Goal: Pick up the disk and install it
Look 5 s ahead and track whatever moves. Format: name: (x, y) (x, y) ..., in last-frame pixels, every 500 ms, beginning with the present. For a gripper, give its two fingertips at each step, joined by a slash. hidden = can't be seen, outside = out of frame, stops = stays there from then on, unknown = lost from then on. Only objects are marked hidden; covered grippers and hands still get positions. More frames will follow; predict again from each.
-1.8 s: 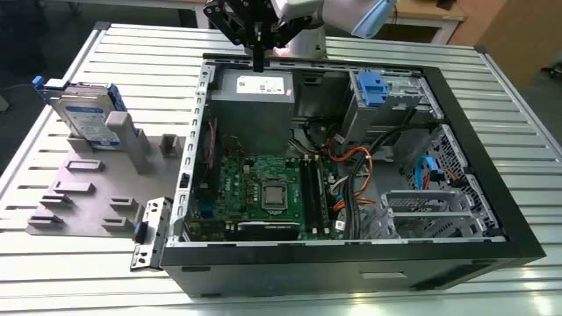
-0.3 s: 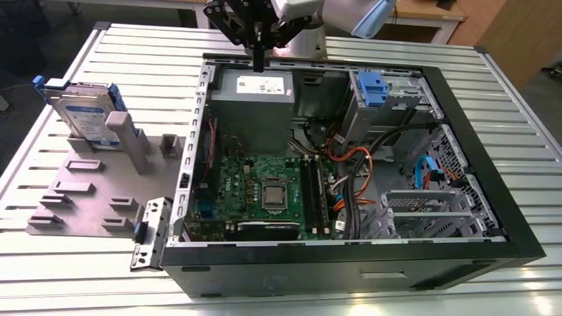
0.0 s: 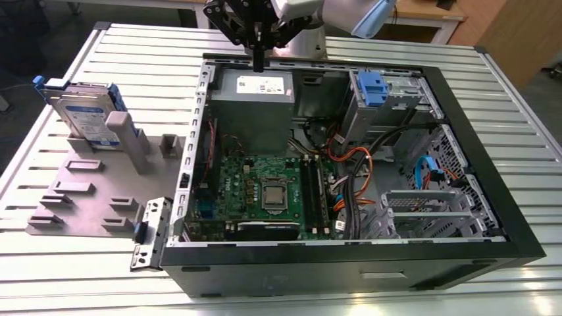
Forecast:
black robot gripper: (256, 71)/(261, 71) (251, 71)/(256, 71) (244, 71)/(249, 71) (238, 71)/(242, 71) (231, 70)/(236, 70) (226, 70)/(230, 70) (221, 70)/(225, 70) (217, 70)/(221, 70) stops

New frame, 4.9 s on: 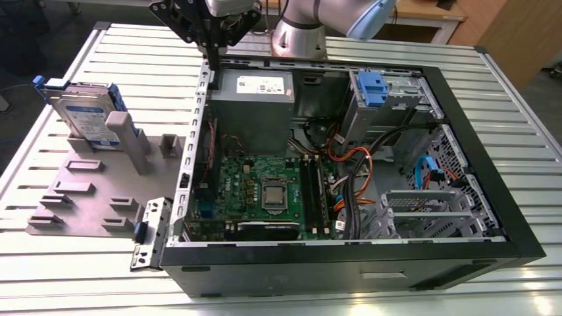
black robot gripper: (212, 69)/(217, 69) (211, 69)/(216, 69) (210, 69)/(215, 69) (209, 69)/(214, 69) (208, 69)/(212, 69) (208, 69)/(212, 69) (207, 69)/(211, 69) (205, 69)/(210, 69) (204, 69)/(209, 69) stops

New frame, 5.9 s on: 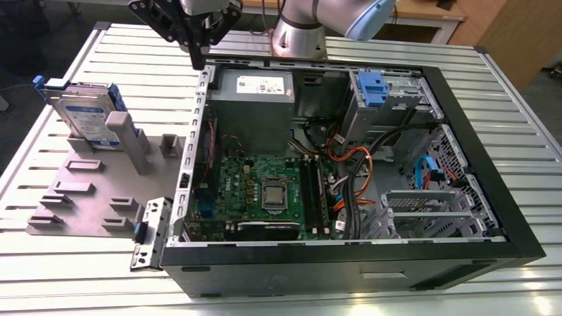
black robot gripper: (197, 69)/(201, 69) (195, 69)/(200, 69) (194, 69)/(199, 69) (193, 69)/(198, 69) (192, 69)/(197, 69) (191, 69)/(195, 69) (189, 69)/(194, 69) (185, 69)/(189, 69) (180, 68)/(184, 68) (177, 68)/(181, 68) (174, 68)/(179, 68)

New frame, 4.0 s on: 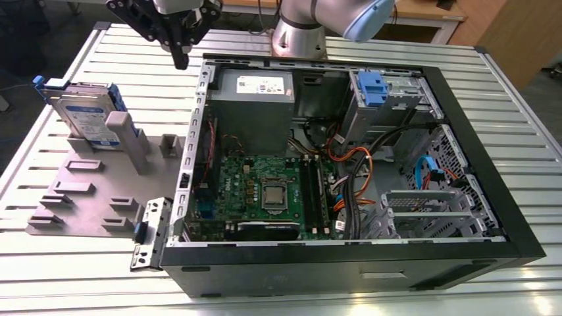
black robot gripper: (180, 68)/(184, 68) (177, 68)/(181, 68) (174, 68)/(179, 68) (171, 68)/(176, 68) (165, 68)/(170, 68) (160, 68)/(164, 68) (154, 68)/(158, 68) (148, 68)/(152, 68) (136, 68)/(140, 68) (119, 69)/(123, 69) (102, 69)/(106, 69)

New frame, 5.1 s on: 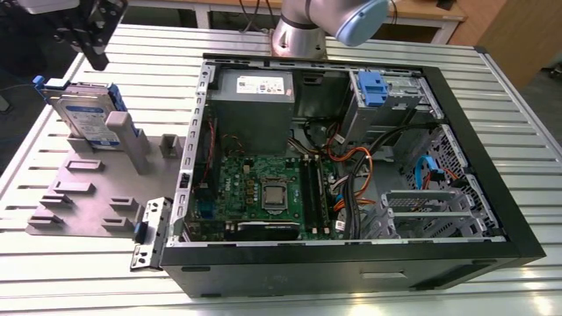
black robot gripper: (98, 69)/(103, 69) (84, 70)/(88, 70) (73, 72)/(77, 72) (68, 73)/(73, 73) (64, 74)/(68, 74) (62, 76)/(67, 76) (65, 79)/(69, 79) stops

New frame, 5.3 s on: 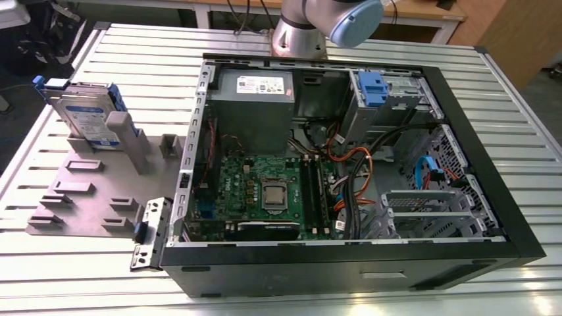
black robot gripper: (63, 76)/(68, 76) (60, 70)/(64, 70) (55, 64)/(60, 64) stops

